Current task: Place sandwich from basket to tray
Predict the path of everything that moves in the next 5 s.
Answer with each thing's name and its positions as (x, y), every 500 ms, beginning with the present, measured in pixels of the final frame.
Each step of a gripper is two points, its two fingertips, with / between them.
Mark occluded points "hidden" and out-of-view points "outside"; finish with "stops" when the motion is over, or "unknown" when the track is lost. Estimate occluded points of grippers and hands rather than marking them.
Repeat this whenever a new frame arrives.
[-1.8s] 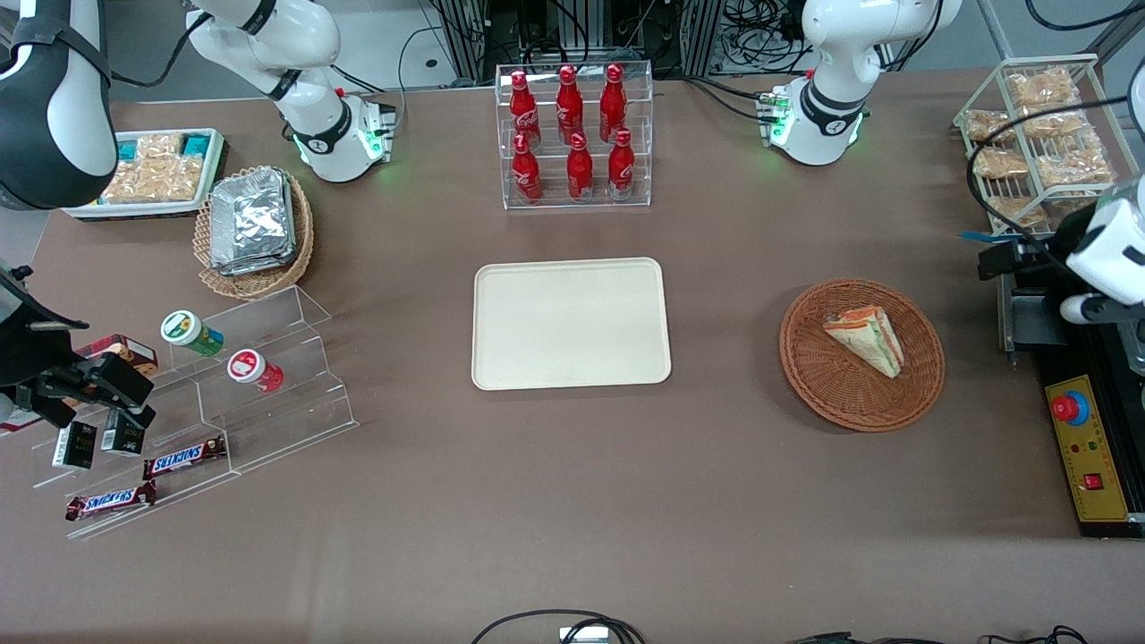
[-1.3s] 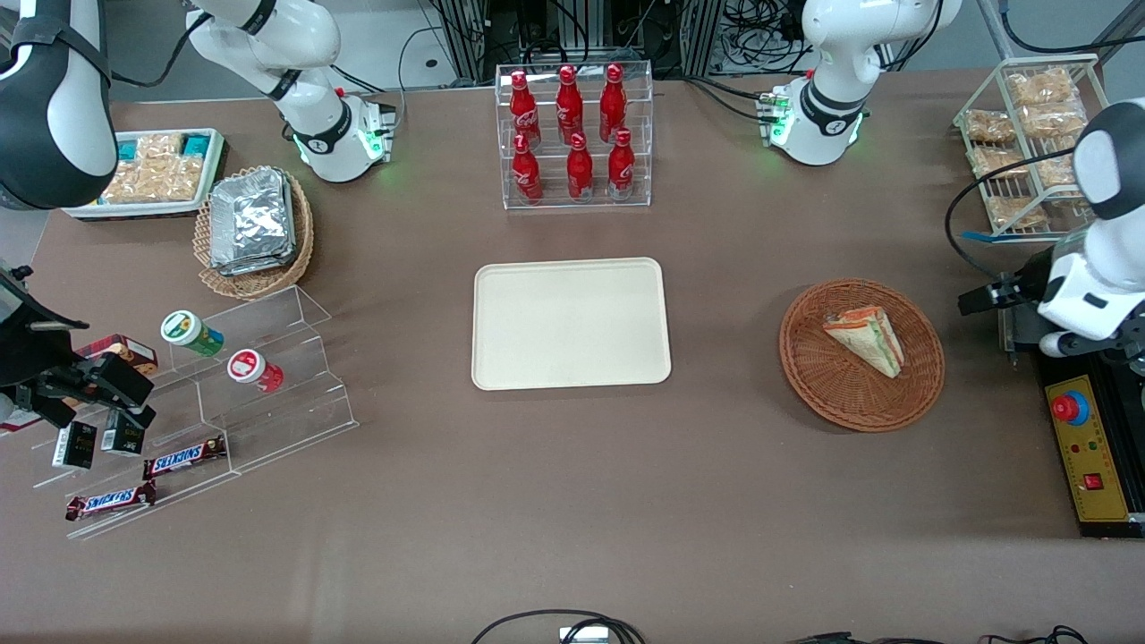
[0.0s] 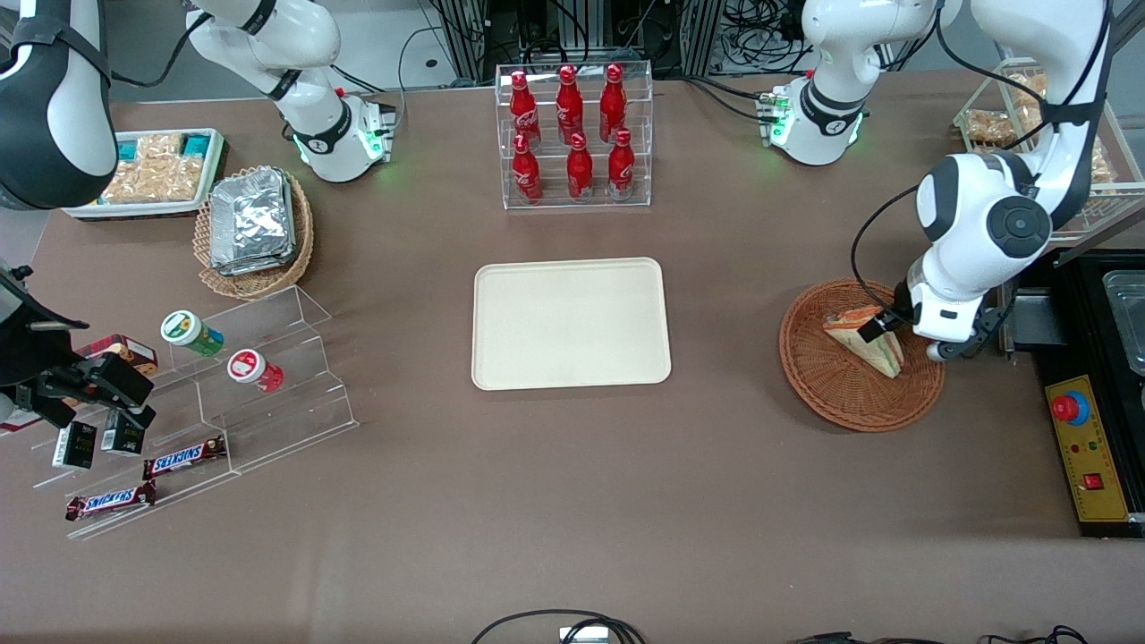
wrapped triangular sandwich: (866, 338) (866, 338) (868, 339) (878, 337) (884, 333) (843, 334) (803, 330) (744, 320) (682, 307) (648, 306) (632, 307)
gripper: (867, 336)/(906, 311) (855, 336)/(891, 311) (856, 335)/(877, 320) (865, 332)/(874, 325) (883, 320)/(892, 315) (831, 317)/(841, 312) (798, 312)/(808, 308) (714, 289)/(725, 287) (670, 279)/(680, 279) (636, 279)/(646, 280) (632, 291)/(640, 292)

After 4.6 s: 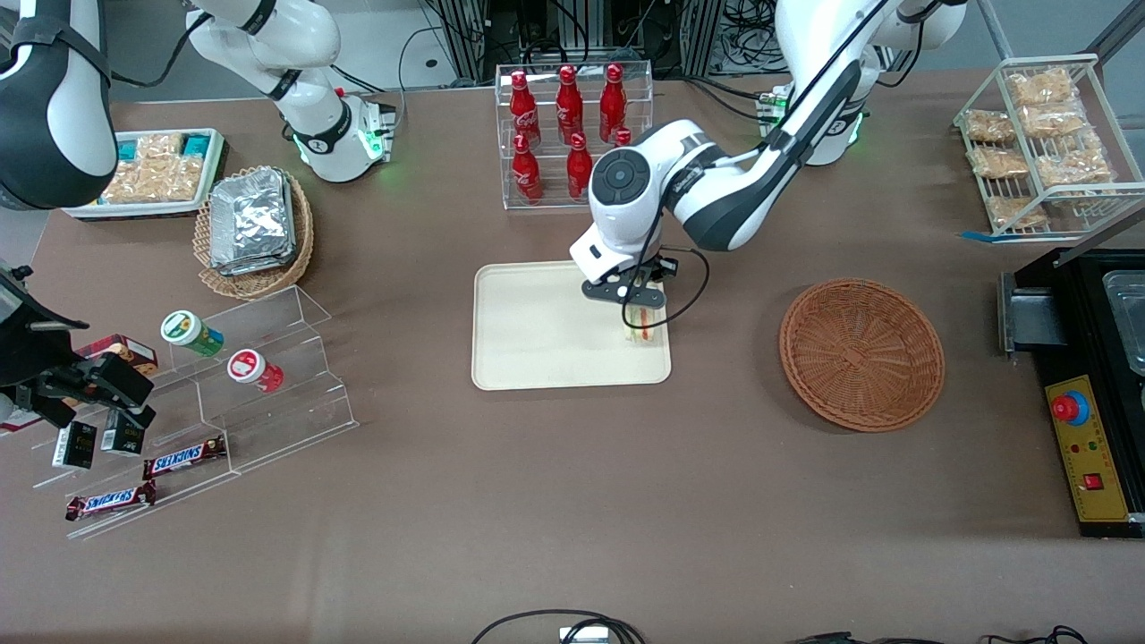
gripper: (636, 282)/(644, 284) (629, 290)/(636, 291) (625, 290)/(632, 291) (620, 291)/(635, 293) (597, 291)/(642, 295) (604, 334)/(653, 324) (665, 362)/(715, 339) (763, 388)/(810, 354) (861, 367)/(916, 337) (901, 340)/(960, 312) (968, 308)/(1033, 287)

